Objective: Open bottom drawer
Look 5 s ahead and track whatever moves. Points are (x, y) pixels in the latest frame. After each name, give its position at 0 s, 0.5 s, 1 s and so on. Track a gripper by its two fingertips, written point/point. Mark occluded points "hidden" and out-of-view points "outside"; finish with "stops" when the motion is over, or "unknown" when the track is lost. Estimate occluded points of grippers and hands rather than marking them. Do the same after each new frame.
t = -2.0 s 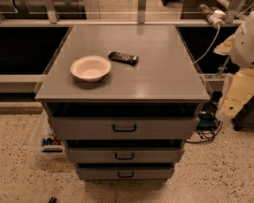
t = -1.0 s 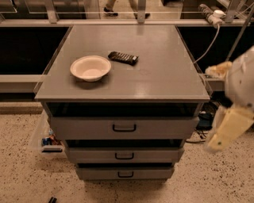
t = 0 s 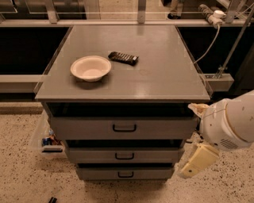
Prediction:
white robot gripper with yellow fingers: (181, 176)/(189, 106) (173, 188)/(187, 129) (167, 192)/(185, 151) (170, 180)/(177, 161) (173, 171)/(174, 168) (171, 177)/(173, 173) (163, 187)/(164, 184) (162, 179)/(164, 177) (163, 173)/(164, 170) (163, 166)/(164, 164) (162, 165)/(162, 163)

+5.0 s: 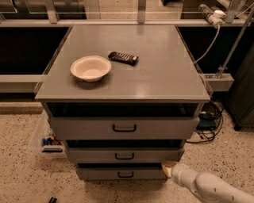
white robot gripper with yellow fingers: (162, 165)/(162, 163) (160, 169)/(161, 166) (159, 170)/(160, 168) (159, 171)/(159, 169) (158, 172)/(159, 170) (159, 168)/(159, 166) (160, 165)/(160, 163) (159, 165)/(160, 163) (158, 166)/(158, 164) (156, 166)/(157, 164) (156, 168)/(157, 166)

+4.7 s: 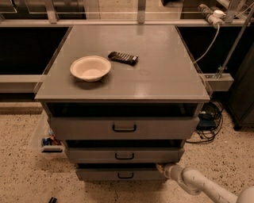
gray drawer with black handle: (125, 173) (125, 175) (125, 176) (125, 178) (125, 180) (125, 182) stops
white robot gripper with yellow fingers: (156, 166)/(157, 164) (156, 169)/(157, 167) (156, 172)/(157, 170) (157, 174)/(157, 172) (158, 176)/(158, 174) (158, 181)/(159, 179) (161, 182)/(162, 180) (170, 184)/(172, 182) (179, 182)/(182, 180) (181, 182)/(183, 179) (175, 184)/(193, 180)

